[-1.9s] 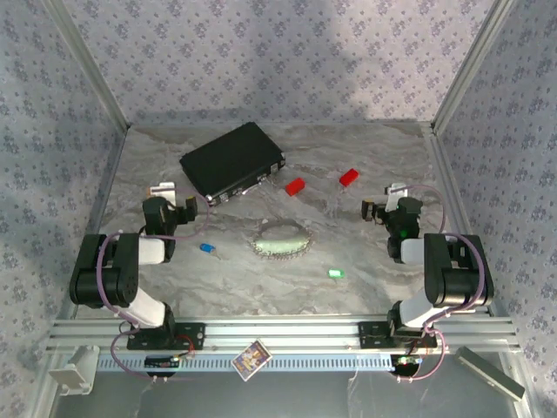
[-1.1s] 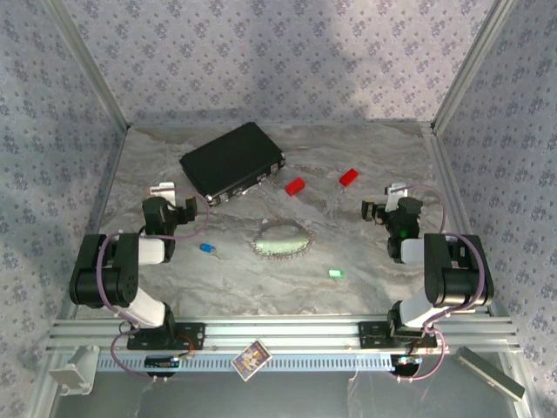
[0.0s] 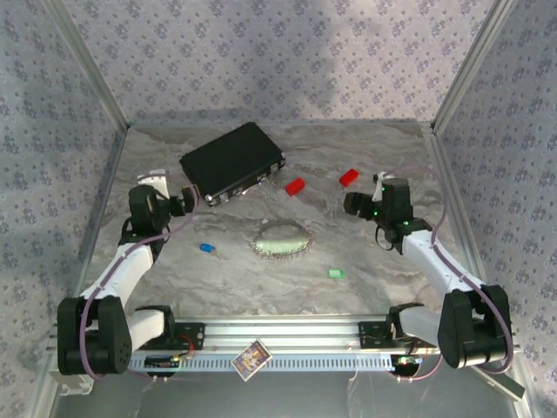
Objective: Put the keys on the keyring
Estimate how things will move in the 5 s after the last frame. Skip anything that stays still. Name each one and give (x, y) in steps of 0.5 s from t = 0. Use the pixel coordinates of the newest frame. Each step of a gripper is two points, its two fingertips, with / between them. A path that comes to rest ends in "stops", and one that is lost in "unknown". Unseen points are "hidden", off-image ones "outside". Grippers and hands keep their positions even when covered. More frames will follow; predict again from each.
large metal keyring: (281, 241) (281, 241) (281, 241) (281, 241) (281, 241) (281, 241) (281, 241) (281, 241) (281, 241) (283, 239) (276, 229)
robot's left gripper: (162, 192)/(191, 188) (201, 208)/(227, 206) (196, 219)/(222, 213) (186, 216)/(212, 210) (182, 219)/(209, 212) (182, 219)/(208, 211) (181, 218)/(207, 211) (180, 218)/(206, 211) (179, 219)/(206, 211) (179, 216)/(204, 211) (192, 195)/(211, 200)
robot's right gripper: (350, 198)/(373, 202) (309, 228)/(330, 222) (269, 232)/(277, 222) (254, 234)/(258, 226) (254, 237)/(258, 231) (255, 237)/(257, 233) (255, 235)/(256, 233) (256, 234)/(256, 234) (256, 234)/(256, 234) (259, 232)/(259, 232) (260, 216)/(260, 216)

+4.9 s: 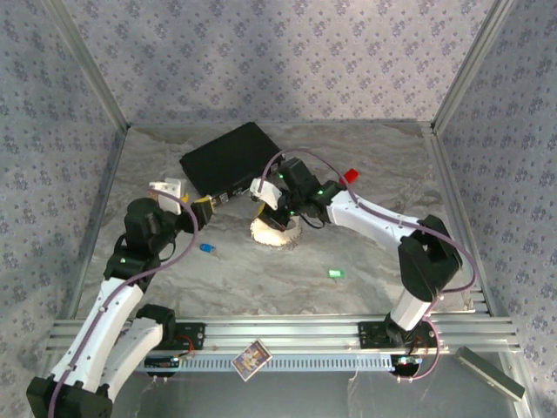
large metal keyring: (276, 229) (275, 230) (273, 232) (270, 232) (265, 233) (262, 233) (267, 232) (264, 232) stops
robot's left gripper: (189, 196)/(209, 199) (219, 192)/(229, 206) (240, 207)/(245, 223) (248, 223)/(253, 231) (256, 225)/(259, 230) (257, 224)/(260, 229) (256, 225)/(258, 231) (252, 220)/(257, 227) (253, 222)/(259, 224) stops

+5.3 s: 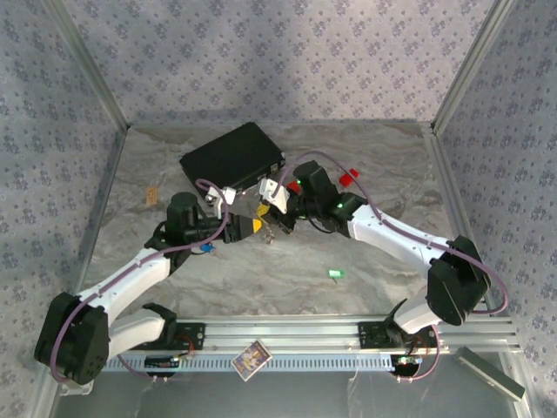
large metal keyring: (265, 226) (260, 233) (259, 230) (258, 229) (257, 228) (257, 228) (255, 229) (254, 230) (255, 235) (257, 239) (259, 243)
robot's left gripper: (256, 222)/(261, 223) (254, 225)/(259, 226) (256, 223)/(259, 223) (255, 223)/(257, 223) (252, 219)/(256, 220) (253, 219)/(254, 219) (251, 223)/(252, 224) (257, 240)/(261, 250) (231, 217)/(239, 227) (237, 220)/(243, 230) (246, 221)/(250, 231)
robot's right gripper: (258, 213)/(258, 213) (258, 213)/(258, 213) (256, 213)/(256, 213) (256, 213)/(256, 213) (256, 214)/(256, 214) (256, 214)/(256, 214) (256, 215)/(256, 215) (255, 215)/(255, 214) (259, 217)/(259, 217) (262, 221)/(262, 221) (261, 228)/(261, 228)

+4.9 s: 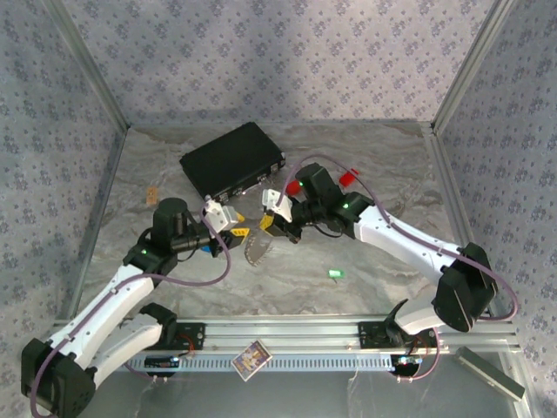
large metal keyring: (259, 243) (263, 243) (262, 244) (255, 247) (256, 239) (248, 214) (259, 217) (259, 221) (261, 232) (258, 232) (268, 242)
robot's left gripper: (244, 220)/(248, 230) (249, 225)/(253, 235) (252, 228)/(254, 235) (254, 233)/(254, 233) (246, 221)/(246, 221) (242, 199)/(242, 199) (255, 206)/(255, 206) (264, 213)/(264, 212) (270, 218)/(270, 218) (273, 220)/(273, 220) (267, 219)/(277, 200)
robot's right gripper: (262, 227)/(262, 227) (259, 231)/(259, 230) (257, 233)/(257, 232) (253, 231)/(253, 231) (270, 223)/(272, 213) (259, 249)/(260, 242) (259, 240)/(262, 233) (271, 233)/(274, 227) (270, 226)/(275, 219) (271, 222)/(274, 218) (272, 221)/(272, 221)

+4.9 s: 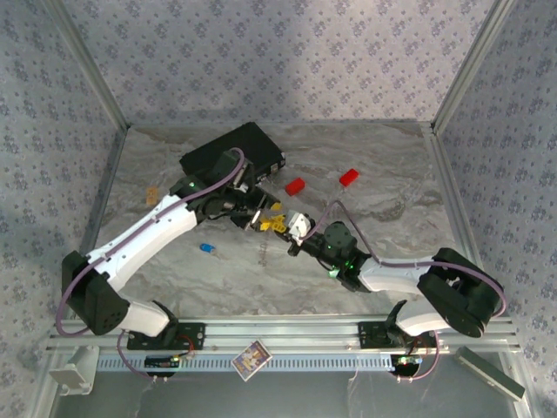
large metal keyring: (265, 242) (279, 244) (279, 247) (277, 251) (276, 254) (273, 258) (265, 249) (254, 237) stops
robot's left gripper: (271, 222)/(278, 210) (229, 184)/(246, 177) (241, 202)/(253, 218) (263, 226)/(269, 242) (268, 231)/(271, 239) (271, 239)/(271, 239) (266, 237)/(266, 237) (245, 213)/(245, 213) (246, 214)/(246, 214) (247, 216)/(247, 216) (248, 219)/(248, 219)
robot's right gripper: (272, 221)/(272, 220) (274, 223)/(274, 222) (278, 226)/(278, 226) (279, 234)/(279, 233) (276, 237)/(276, 237) (276, 241)/(278, 231) (292, 233)/(297, 223) (295, 242)/(301, 235) (324, 262)/(337, 263) (325, 268)/(337, 268) (328, 271)/(333, 271)

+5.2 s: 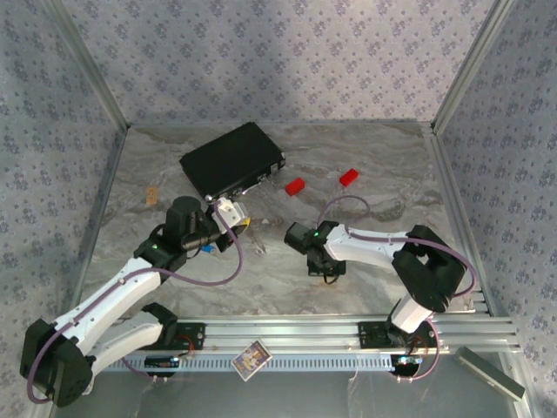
large metal keyring: (254, 233) (253, 234) (250, 232) (253, 240) (255, 238) (255, 238) (255, 243) (261, 251) (265, 256) (268, 258) (269, 259)
green-tagged key: hidden hidden (314, 273) (314, 274) (314, 274) hidden hidden (294, 239) (285, 242) (275, 247) (272, 248)
robot's left gripper: (248, 219)/(248, 219) (248, 219)/(248, 219) (248, 219)/(249, 220) (249, 221)/(249, 221) (251, 222)/(251, 222) (251, 222)/(251, 222) (252, 224)/(252, 224) (260, 235)/(260, 235) (264, 243)/(264, 243) stops
robot's right gripper: (329, 270)/(330, 270) (314, 268)/(315, 268) (308, 270)/(312, 270) (308, 270)/(313, 270) (311, 270)/(314, 270) (310, 268)/(310, 268) (307, 245)/(307, 245) (291, 235)/(291, 235) (281, 239)/(281, 239) (273, 244)/(273, 244) (271, 243)/(271, 243)

